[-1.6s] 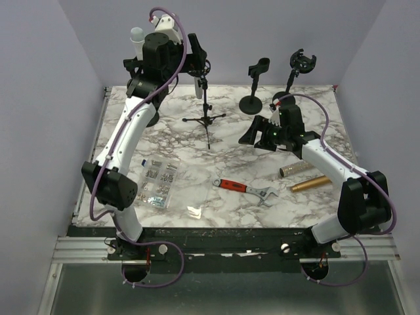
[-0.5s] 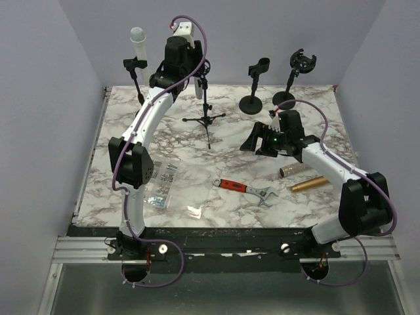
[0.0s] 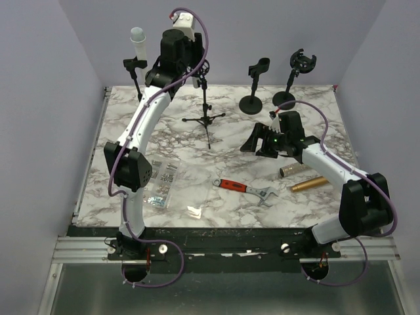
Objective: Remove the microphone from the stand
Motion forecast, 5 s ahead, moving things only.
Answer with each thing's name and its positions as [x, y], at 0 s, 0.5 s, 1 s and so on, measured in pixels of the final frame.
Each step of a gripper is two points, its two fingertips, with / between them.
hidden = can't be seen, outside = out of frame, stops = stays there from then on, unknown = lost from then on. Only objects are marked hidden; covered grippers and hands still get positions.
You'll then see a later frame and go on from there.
silver microphone: [196, 61] [195, 74] [195, 88] [209, 130] [214, 150] [214, 155] [217, 157] [235, 146] [262, 137] [282, 144] [287, 153]
robot's left gripper: [189, 48]/[201, 49] [174, 9]/[189, 11] [171, 50]/[184, 50] [207, 114]/[213, 114] [212, 131]/[216, 131] [211, 133]/[216, 132] [207, 135]/[216, 135] [195, 127]/[211, 131] [193, 125]/[209, 130] stops
robot's right gripper: [242, 149]/[256, 153] [242, 150]/[256, 155] [240, 149]/[254, 154] [223, 150]/[232, 151] [216, 148]/[221, 147] [210, 153]/[212, 152] [211, 153]/[214, 152] [222, 145]/[229, 146] [266, 129]/[271, 136] [285, 139]/[289, 146] [291, 146]/[295, 153]

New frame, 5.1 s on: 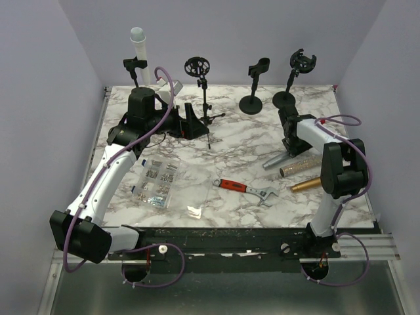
robot's left gripper: [193, 126]/[209, 130] [193, 126]/[209, 130] [193, 126]/[209, 130] [193, 126]/[209, 130] [193, 126]/[209, 130] [192, 127]/[208, 130] [179, 121]/[199, 125] stops
robot's right gripper: [291, 150]/[295, 157] [292, 152]/[296, 159] [292, 152]/[296, 158] [291, 151]/[297, 159] [287, 137]/[299, 153] [242, 132]/[255, 141] [219, 117]/[224, 129] [215, 106]/[215, 117] [211, 106]/[210, 114] [210, 106]/[209, 111] [208, 109]/[208, 109]

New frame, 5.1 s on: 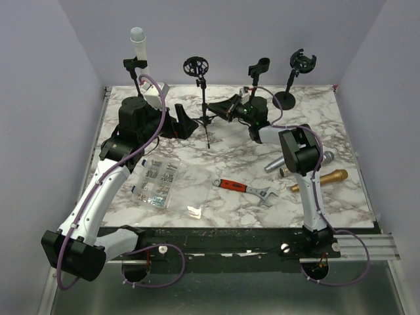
robot's right gripper: [208, 108]/[209, 109] [207, 107]/[208, 107] [210, 113]/[210, 113] [201, 111]/[211, 112] [209, 108]/[211, 119] [206, 98]/[206, 107] [206, 102]/[206, 108] [204, 103]/[204, 109] [203, 106]/[203, 107] stops

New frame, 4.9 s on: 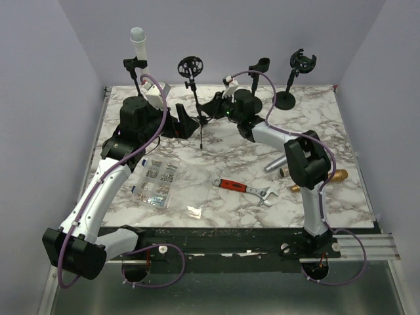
black tripod stand with shock mount: [198, 101] [207, 99] [210, 99] [212, 108] stops
robot's left gripper: [179, 120]/[199, 124] [180, 121]/[199, 125] [180, 121]/[199, 125] [180, 121]/[199, 125] [180, 122]/[200, 125] [178, 122]/[198, 125] [122, 95]/[143, 89] [106, 61]/[122, 54] [118, 47]/[134, 47] [120, 36]/[139, 39] [133, 42]/[146, 43]
robot's right gripper: [203, 107]/[205, 106] [209, 106]/[211, 105] [211, 106]/[213, 104] [207, 110]/[221, 103] [219, 116]/[238, 111] [221, 150]/[235, 145] [229, 157]/[240, 150] [233, 155]/[247, 148] [236, 151]/[252, 146] stops

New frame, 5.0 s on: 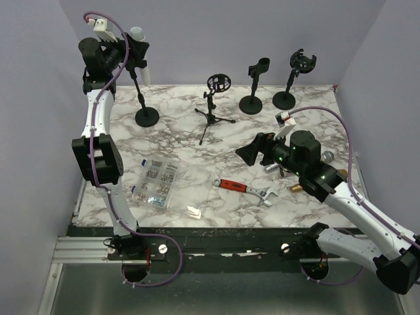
white microphone: [141, 55] [144, 60] [169, 80] [185, 93] [196, 98] [202, 103] [198, 107] [205, 111] [230, 135] [241, 144] [259, 137]
black round-base stand with clamp: [141, 95] [146, 102] [164, 120] [174, 132] [179, 132] [174, 129] [141, 135] [127, 138] stops
robot's left gripper: [131, 41]/[146, 42] [139, 46]/[147, 46] [166, 66]/[174, 67] [184, 80]/[192, 82] [196, 84]/[204, 87] [199, 91]/[207, 93] [195, 96]/[203, 97] [198, 97]/[205, 97] [230, 116]/[233, 116] [233, 131]/[239, 131] [186, 115]/[200, 115]
robot's right gripper: [237, 150]/[254, 146] [238, 149]/[255, 146] [237, 149]/[254, 146] [234, 149]/[250, 146] [232, 149]/[248, 146] [230, 150]/[246, 147] [229, 149]/[245, 147] [230, 148]/[246, 146] [227, 144]/[245, 140] [229, 149]/[235, 148] [248, 138]/[255, 142]

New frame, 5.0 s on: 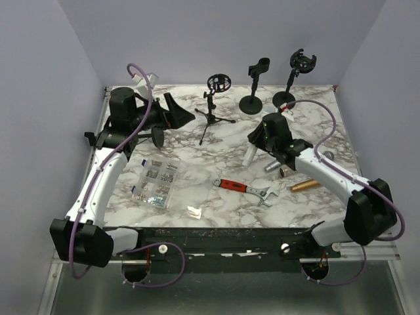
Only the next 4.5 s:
white microphone: [259, 137] [271, 140] [274, 152] stops
black round-base stand with clamp: [127, 138] [127, 138] [127, 138] [127, 138] [127, 138] [127, 137] [127, 137] [127, 137] [128, 133] [130, 128]
robot's left gripper: [180, 116]/[195, 116] [170, 124]/[187, 125] [166, 123]/[183, 124] [164, 124]/[181, 124] [156, 126]/[173, 122] [137, 140]/[139, 121] [131, 145]/[128, 126] [131, 142]/[128, 127] [131, 136]/[129, 123] [133, 129]/[133, 127]
robot's right gripper: [251, 136]/[258, 140] [265, 142]/[271, 147] [270, 149]/[276, 155] [268, 145]/[277, 157] [264, 143]/[279, 158] [263, 132]/[279, 146] [263, 138]/[280, 150] [263, 138]/[280, 151] [265, 135]/[282, 148] [270, 130]/[287, 144]

